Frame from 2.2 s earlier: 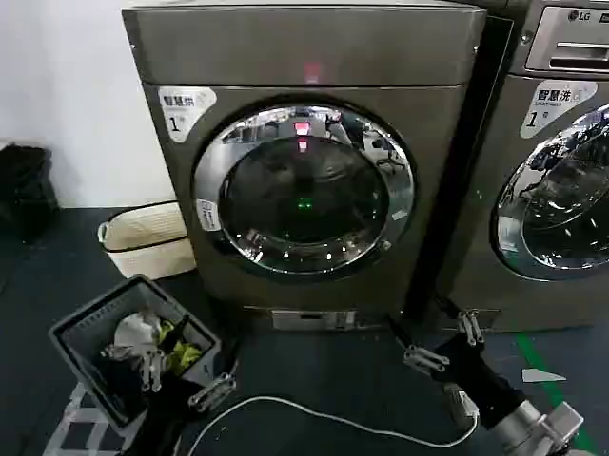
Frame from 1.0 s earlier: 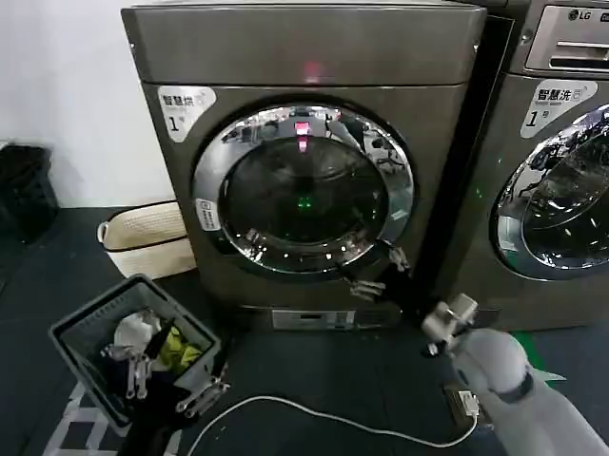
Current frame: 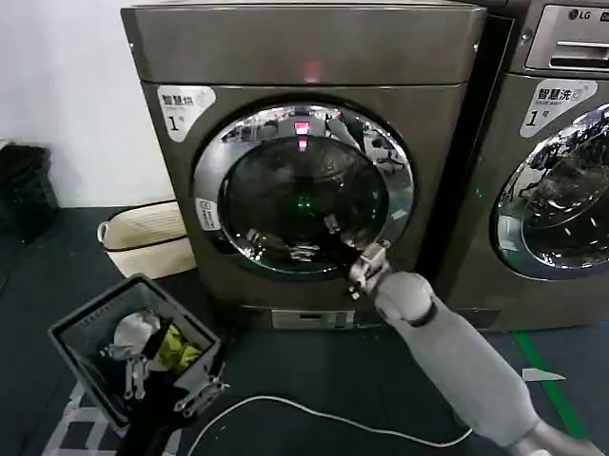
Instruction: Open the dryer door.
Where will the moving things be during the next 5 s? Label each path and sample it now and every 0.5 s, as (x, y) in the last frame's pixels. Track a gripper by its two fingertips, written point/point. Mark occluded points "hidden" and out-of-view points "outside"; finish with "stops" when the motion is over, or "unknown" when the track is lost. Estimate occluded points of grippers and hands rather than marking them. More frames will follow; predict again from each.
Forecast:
round chrome-rimmed glass dryer door: (304, 189) (304, 189) (304, 189) (304, 189) (304, 189) (303, 192) (300, 200) (300, 217) (306, 235) (318, 253) (337, 268)
left gripper: (171, 318)/(227, 344) (169, 319)/(226, 343) (166, 319)/(223, 342) (159, 318)/(217, 339) (158, 317)/(216, 336) (157, 317)/(215, 336) (148, 318)/(206, 334) (119, 319)/(176, 331) (93, 307)/(149, 323) (96, 296)/(150, 311) (150, 284)/(201, 304)
right gripper: (277, 235)/(309, 211) (246, 232)/(279, 206) (222, 229)/(252, 203) (208, 228)/(237, 201) (199, 231)/(226, 200) (195, 242)/(219, 209) (194, 264)/(213, 227) (216, 307)/(220, 257) (247, 339)/(243, 281) (289, 364)/(278, 300) (347, 367)/(343, 305)

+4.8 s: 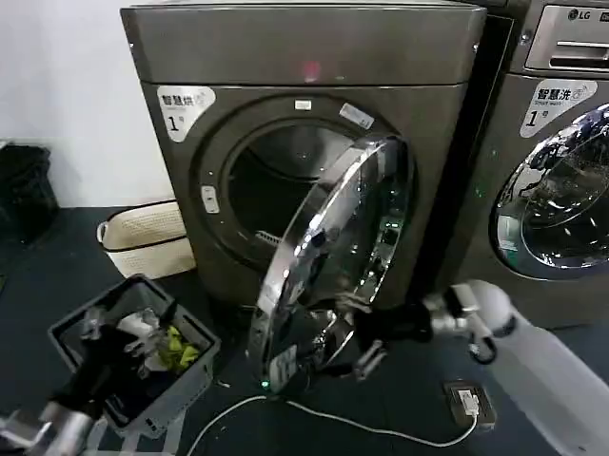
round chrome-rimmed glass dryer door: (329, 263) (348, 275) (368, 284) (406, 292) (457, 294) (507, 289) (516, 268) (524, 248) stops
left gripper: (122, 290)/(176, 301) (191, 276)/(239, 308) (272, 272)/(312, 303) (327, 266)/(364, 301) (386, 264)/(424, 299) (438, 262)/(477, 296) (451, 250)/(485, 287) (463, 237)/(494, 277) (404, 252)/(433, 299) (345, 268)/(372, 321) (249, 303)/(262, 335)
right gripper: (324, 371)/(309, 307) (383, 361)/(393, 301) (569, 378)/(565, 316) outside outside outside outside outside outside outside outside

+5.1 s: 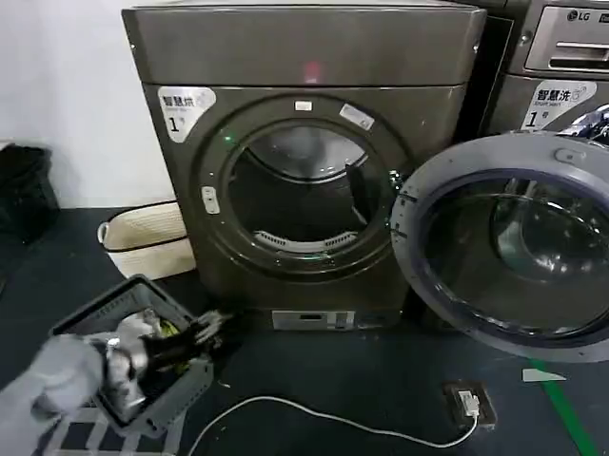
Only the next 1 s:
left gripper: (228, 311)/(238, 337) (171, 348)/(177, 361) (155, 347)/(162, 360)

